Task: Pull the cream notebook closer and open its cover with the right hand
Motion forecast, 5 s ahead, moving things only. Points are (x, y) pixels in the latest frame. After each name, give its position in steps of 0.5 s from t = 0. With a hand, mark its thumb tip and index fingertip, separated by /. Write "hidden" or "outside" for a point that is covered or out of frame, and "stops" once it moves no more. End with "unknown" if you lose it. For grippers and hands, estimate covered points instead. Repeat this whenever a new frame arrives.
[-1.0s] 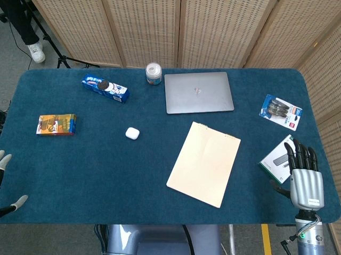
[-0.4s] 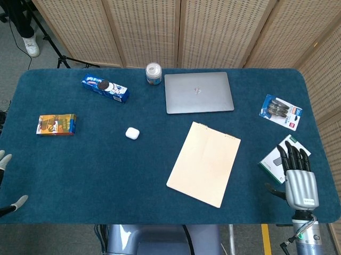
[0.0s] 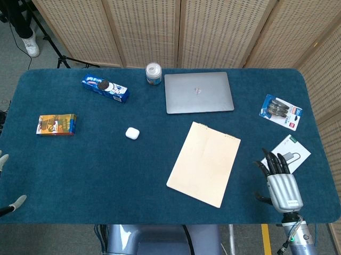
right robot hand: (255, 194)/(255, 161) (236, 206)/(225, 184) (227, 209)/(220, 194) (224, 209)/(218, 198) (222, 209)/(216, 200) (219, 209)/(213, 201) (216, 206)/(212, 197) (217, 203)/(212, 193) (215, 202)/(210, 193) (212, 202)/(208, 194) (212, 209)/(206, 201)

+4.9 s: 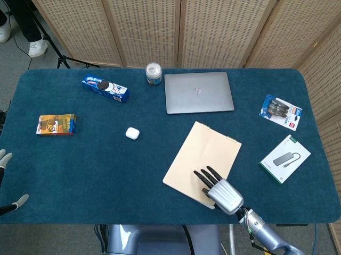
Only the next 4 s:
cream notebook: (203, 165) (202, 183) (202, 198) (202, 199) (198, 188) (198, 179) (210, 158) stops
right robot hand: (213, 205)/(208, 196) (209, 220)/(201, 216) (210, 236)/(203, 234) (208, 235)/(201, 232) (205, 202)/(204, 197) (216, 150)/(220, 143) (256, 112)/(267, 106) (249, 117)/(274, 94) (246, 138)/(261, 102)

